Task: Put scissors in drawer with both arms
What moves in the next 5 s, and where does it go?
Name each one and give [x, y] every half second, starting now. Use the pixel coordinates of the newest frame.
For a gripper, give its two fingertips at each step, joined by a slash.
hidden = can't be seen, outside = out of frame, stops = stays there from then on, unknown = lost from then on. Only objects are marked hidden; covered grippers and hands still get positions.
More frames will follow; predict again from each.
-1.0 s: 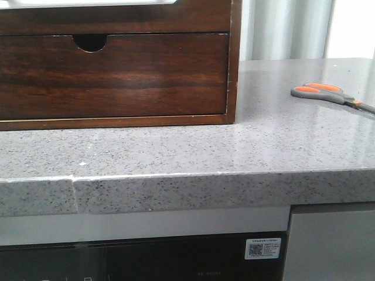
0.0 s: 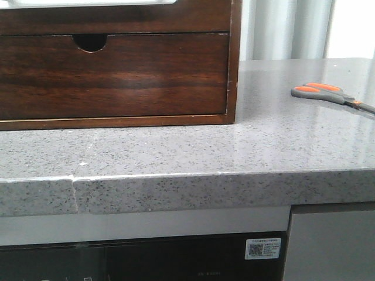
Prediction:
wooden drawer with white handle: [114, 16] [114, 16] [114, 16] [114, 16] [114, 16] [114, 16] [114, 16] [114, 16] [114, 16] [118, 19] [121, 21]
left gripper: outside outside outside outside outside outside outside [46, 20]/[41, 0] [42, 7]/[39, 0] [12, 5]/[10, 0] outside

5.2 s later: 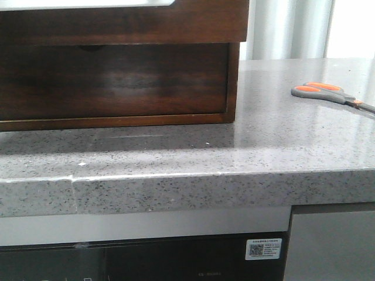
grey and orange scissors: [334, 97] [334, 97] [334, 97] [334, 97] [334, 97] [320, 97] [303, 98] [297, 98] stops
right gripper: outside outside outside [337, 94]/[364, 92] [335, 102]/[360, 100] outside outside outside outside outside outside

